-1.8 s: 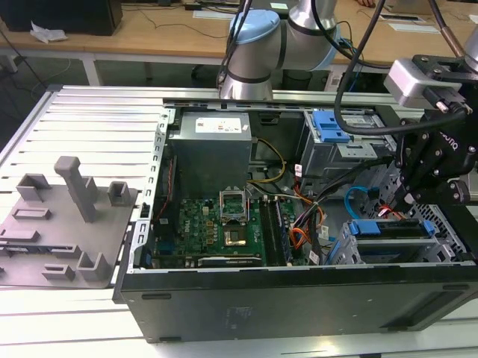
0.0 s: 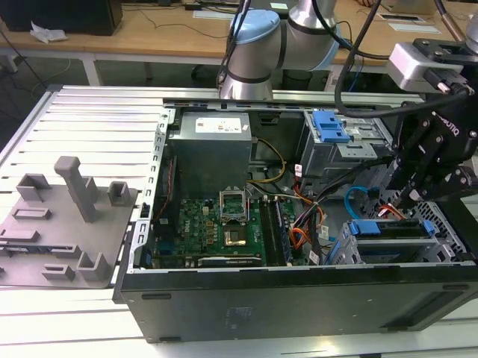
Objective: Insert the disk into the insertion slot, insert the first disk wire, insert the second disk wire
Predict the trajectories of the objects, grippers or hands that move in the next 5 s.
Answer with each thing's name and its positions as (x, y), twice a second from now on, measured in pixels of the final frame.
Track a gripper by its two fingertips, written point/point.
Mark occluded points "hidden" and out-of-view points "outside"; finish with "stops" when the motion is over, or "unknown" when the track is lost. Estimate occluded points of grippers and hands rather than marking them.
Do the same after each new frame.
black two-finger gripper: (382, 192)/(397, 208) (375, 187)/(391, 201) (372, 187)/(387, 200) (369, 189)/(384, 201) (367, 190)/(381, 203) (367, 191)/(378, 202) (366, 192)/(376, 201) (366, 193)/(373, 200) stops

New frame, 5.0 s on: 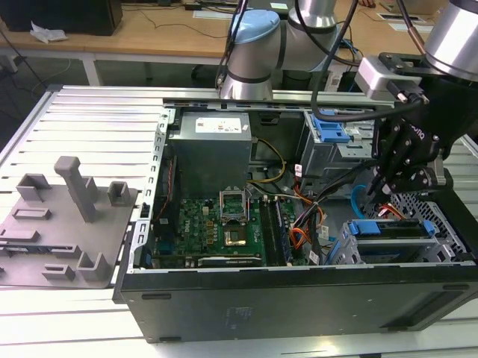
blue SATA cable: (360, 196) (361, 198) (363, 199) (365, 202) (367, 203) (369, 204) (370, 204) stops
black two-finger gripper: (368, 194)/(372, 198) (372, 199)/(376, 204) (375, 204)/(379, 209) (377, 209)/(381, 214) (379, 212)/(383, 217) (381, 214)/(385, 219) (383, 216)/(387, 220) (385, 218)/(389, 222) stops

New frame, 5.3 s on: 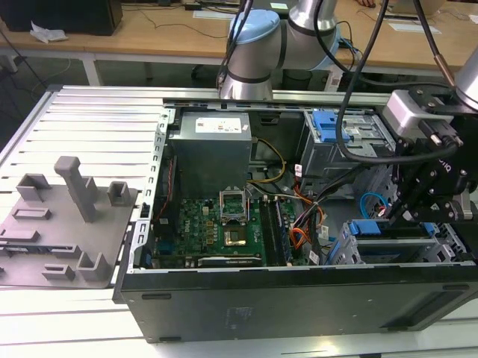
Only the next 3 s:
black two-finger gripper: (388, 219)/(391, 224) (387, 219)/(391, 224) (389, 215)/(394, 221) (391, 210)/(398, 216) (390, 207)/(397, 214) (389, 205)/(396, 212) (388, 204)/(396, 211)

